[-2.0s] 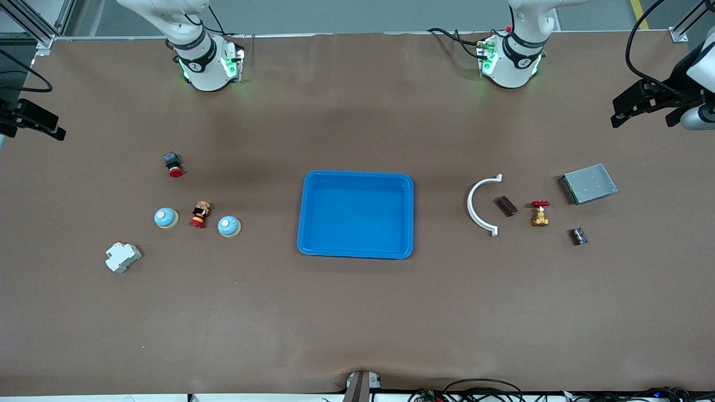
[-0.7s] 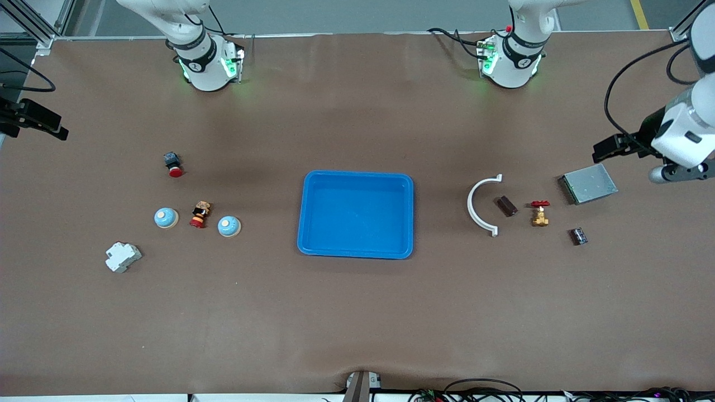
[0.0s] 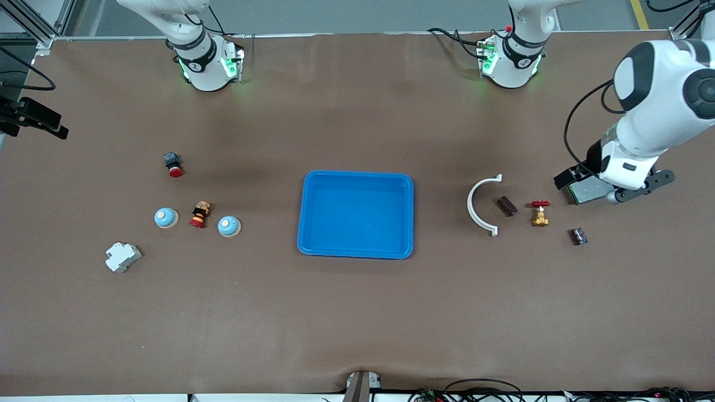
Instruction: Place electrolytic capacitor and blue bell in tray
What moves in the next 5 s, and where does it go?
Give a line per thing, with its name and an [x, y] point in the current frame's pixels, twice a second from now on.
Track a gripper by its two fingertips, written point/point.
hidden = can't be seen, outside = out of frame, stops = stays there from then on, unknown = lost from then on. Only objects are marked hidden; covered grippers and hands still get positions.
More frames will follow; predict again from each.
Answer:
dark brown cylindrical capacitor: [506, 205] [506, 205] [506, 205] [506, 205] [506, 205] [506, 205] [506, 205] [510, 208] [482, 208] [447, 206] [417, 204]
robot's left gripper: [559, 186]/[590, 173] [540, 204]/[566, 189] [529, 213]/[553, 197] [514, 218]/[534, 203] [507, 217]/[524, 203] [504, 214]/[520, 202] [503, 213]/[512, 207] [507, 216]/[514, 211] [509, 216]/[516, 211] [458, 214]/[465, 208] [405, 213]/[411, 205]
robot's right gripper: [21, 133]/[66, 135] [27, 134]/[73, 135] [91, 154]/[133, 159] [126, 181]/[163, 186] [126, 189]/[161, 194] [129, 197]/[165, 202] [140, 207]/[174, 213] [167, 211]/[198, 218] [187, 227]/[217, 234] [199, 232]/[228, 238] [207, 227]/[236, 232]

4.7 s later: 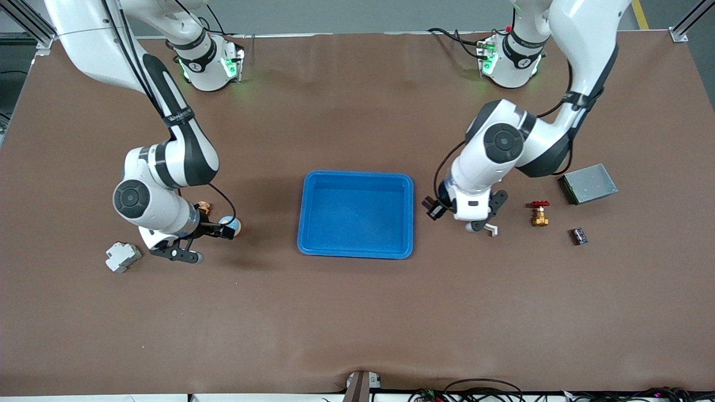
blue bell: [229, 226] [229, 226] [229, 226] [229, 226] [229, 226] [229, 226] [229, 226] [233, 220] [261, 209] [292, 203] [314, 202]
dark brown cylindrical capacitor: [431, 205] [405, 202] [387, 200] stops
robot's left gripper: [432, 214]/[439, 207] [391, 210]/[397, 203] [387, 207]/[393, 199] [385, 210]/[394, 197] [403, 227]/[420, 201] [480, 229]/[503, 204] [530, 225]/[556, 203] [558, 227]/[586, 211] [566, 235]/[593, 222] [570, 239]/[594, 228] [572, 238]/[587, 231]
robot's right gripper: [201, 230]/[230, 236] [210, 225]/[238, 230] [210, 223]/[238, 228] [211, 222]/[238, 227] [212, 225]/[239, 229] [213, 225]/[240, 229] [218, 226]/[237, 230] [220, 222]/[239, 225] [248, 207]/[268, 213] [287, 196]/[306, 204] [302, 198]/[320, 206]

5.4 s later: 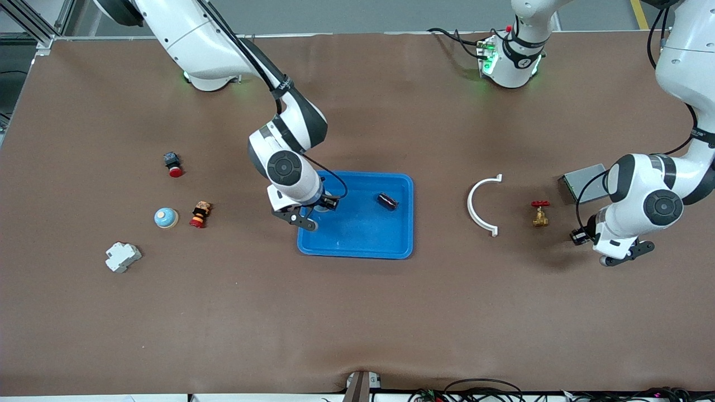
black capacitor with silver stripe: [579, 236] [577, 237] [558, 238] [514, 237] [462, 234] [426, 231] [393, 228] stops
robot's left gripper: [576, 236]/[585, 232] [576, 240]/[586, 236] [555, 241]/[564, 236] [517, 240]/[525, 234] [461, 237]/[469, 229] [419, 231]/[426, 223] [394, 227]/[400, 219] [386, 232]/[391, 224] [382, 245]/[397, 222] [421, 248]/[441, 222] [496, 240]/[524, 215]
robot's right gripper: [312, 198]/[330, 205] [316, 197]/[334, 204] [319, 197]/[337, 204] [317, 194]/[343, 203] [275, 188]/[307, 194] [167, 188]/[203, 183] [112, 204]/[146, 193] [113, 229]/[144, 216] [131, 233]/[160, 220] [145, 226]/[172, 214] [149, 223]/[175, 210]

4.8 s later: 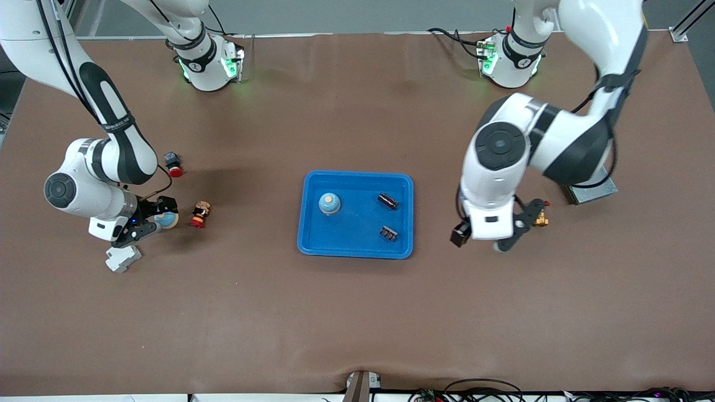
blue bell: [166, 218] [166, 218] [166, 218] [166, 218] [165, 219] [159, 217] [186, 219] [220, 224] [261, 233] [294, 236] [314, 237]
robot's left gripper: [464, 240]/[488, 213] [536, 236]/[569, 212] [580, 217]/[617, 198] [618, 170]/[661, 155] [639, 136]/[686, 127] [634, 128]/[682, 124] [614, 125]/[662, 124] [612, 125]/[660, 124] [603, 125]/[651, 124] stops
robot's right gripper: [148, 223]/[175, 211] [149, 222]/[175, 210] [152, 220]/[177, 208] [154, 221]/[177, 210] [156, 221]/[173, 213] [148, 217]/[167, 211] [162, 215]/[184, 213] [217, 215]/[239, 219] [253, 226]/[274, 231] [290, 228]/[309, 234] [307, 230]/[325, 236]

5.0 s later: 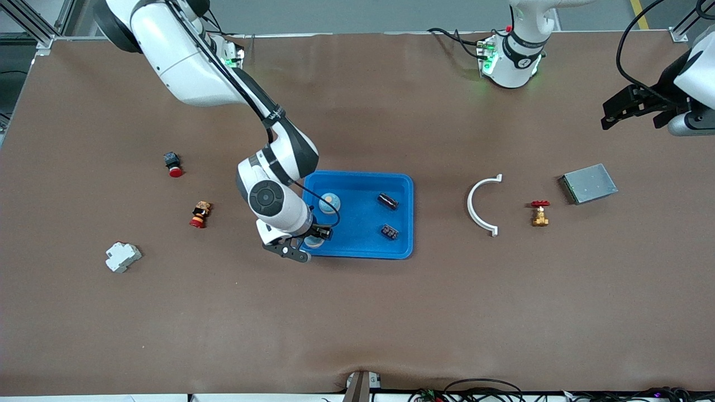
robot's left gripper: [604, 126]/[652, 125] [608, 130]/[656, 127] [626, 131]/[674, 126] [614, 118]/[664, 115] [608, 126]/[657, 123] [623, 131]/[672, 127] [615, 130]/[664, 126] [614, 128]/[663, 125] [614, 125]/[663, 123] stops
robot's right gripper: [307, 230]/[325, 236] [316, 228]/[335, 233] [315, 228]/[334, 234] [306, 228]/[334, 237] [291, 207]/[322, 216] [255, 174]/[291, 183] [200, 146]/[239, 153] [122, 127]/[165, 130] [56, 132]/[98, 135] [31, 148]/[75, 151] [22, 154]/[68, 157]

